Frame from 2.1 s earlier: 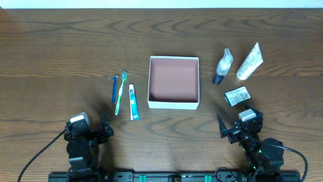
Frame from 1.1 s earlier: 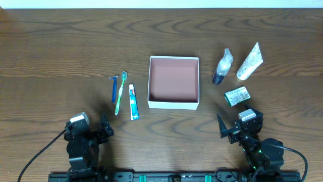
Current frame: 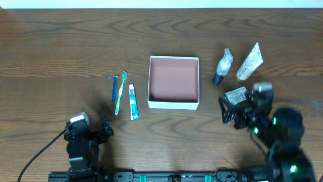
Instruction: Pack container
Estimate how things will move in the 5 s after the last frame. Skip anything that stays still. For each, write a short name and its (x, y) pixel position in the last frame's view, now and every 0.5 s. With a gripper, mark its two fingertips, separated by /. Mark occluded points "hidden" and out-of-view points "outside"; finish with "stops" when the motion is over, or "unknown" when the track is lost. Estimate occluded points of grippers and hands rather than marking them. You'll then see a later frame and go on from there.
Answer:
clear pump bottle with dark blue liquid: (222, 67) (222, 67) (222, 67) (222, 67) (222, 67) (222, 68) (213, 67) (182, 71) (160, 71) (157, 70) (156, 70)
robot's right gripper: (220, 98)/(244, 93) (216, 60)/(240, 58) (213, 65)/(236, 67) (216, 63)/(234, 66) (219, 63)/(231, 65) (218, 65)/(228, 65) (223, 46)/(234, 47) (177, 55)/(188, 53) (157, 69)/(166, 67) (148, 70)/(172, 66) (162, 69)/(188, 64)

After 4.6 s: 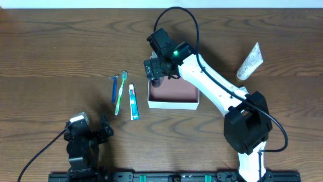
white lotion tube: (250, 63) (250, 63) (251, 63) (251, 63) (251, 63) (245, 56) (211, 53) (194, 61) (183, 61) stops
robot's right gripper: (150, 72)/(173, 68) (172, 59)/(201, 55) (257, 33)/(289, 42) (251, 48)/(272, 53) (258, 54)/(258, 54) (250, 46)/(250, 46) (216, 51)/(216, 51) (196, 54)/(196, 54) (184, 51)/(194, 51) (178, 52)/(202, 52) (217, 54)/(248, 55)

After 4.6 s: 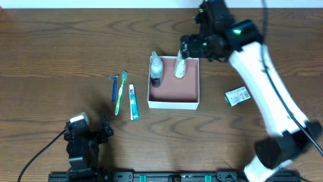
green and white soap box: (237, 96) (237, 96) (237, 96) (237, 96) (236, 96) (237, 100) (220, 91) (196, 85) (187, 88) stops
robot's right gripper: (181, 50)/(207, 50) (221, 58)/(252, 59) (224, 92)/(248, 103) (233, 88)/(248, 103) (230, 90)/(241, 103) (231, 97)/(239, 104) (220, 79)/(231, 84) (185, 82)/(196, 85) (180, 87)/(192, 90) (183, 79)/(204, 85) (250, 66)/(271, 84)

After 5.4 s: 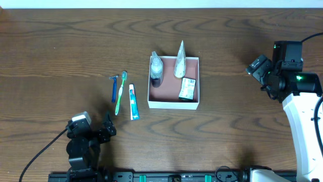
green and white toothbrush: (121, 93) (121, 93) (120, 93) (120, 93) (119, 93) (118, 93) (118, 93) (118, 93) (117, 95) (116, 98) (116, 99)
robot's left gripper: (82, 119)/(106, 112) (82, 112)/(107, 105) (93, 83)/(115, 77) (102, 91)/(123, 89) (99, 88)/(119, 89) (101, 84)/(121, 84) (102, 85)/(120, 85) (102, 88)/(119, 88) (98, 78)/(117, 78) (101, 88)/(117, 88) (99, 85)/(115, 86)

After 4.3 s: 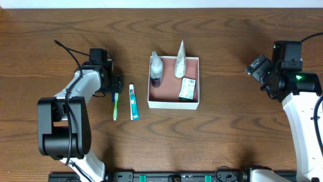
green and white toothbrush: (117, 98) (116, 99) (116, 99) (116, 100) (116, 100) (116, 100) (125, 101) stops
robot's left gripper: (100, 87)/(118, 87) (101, 89)/(116, 90) (99, 84)/(115, 84) (101, 89)/(116, 89) (99, 86)/(115, 86) (98, 86)/(114, 87) (104, 88)/(112, 89) (109, 90)/(109, 90) (119, 76)/(119, 77) (167, 92)/(168, 92) (174, 86)/(176, 94)

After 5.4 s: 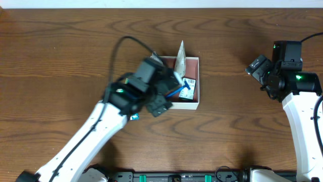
green and white toothbrush: (125, 101) (125, 101) (125, 101) (122, 103) (119, 106) (117, 109) hidden hidden hidden hidden (171, 101)
robot's left gripper: (156, 79)/(169, 103) (105, 82)/(128, 85) (111, 94)/(126, 96) (114, 96)/(126, 97) (119, 97)/(124, 97) (117, 104)/(118, 104) (127, 81)/(128, 81) (176, 87)/(176, 88) (175, 79)/(179, 95) (138, 66)/(159, 85) (110, 81)/(134, 82)

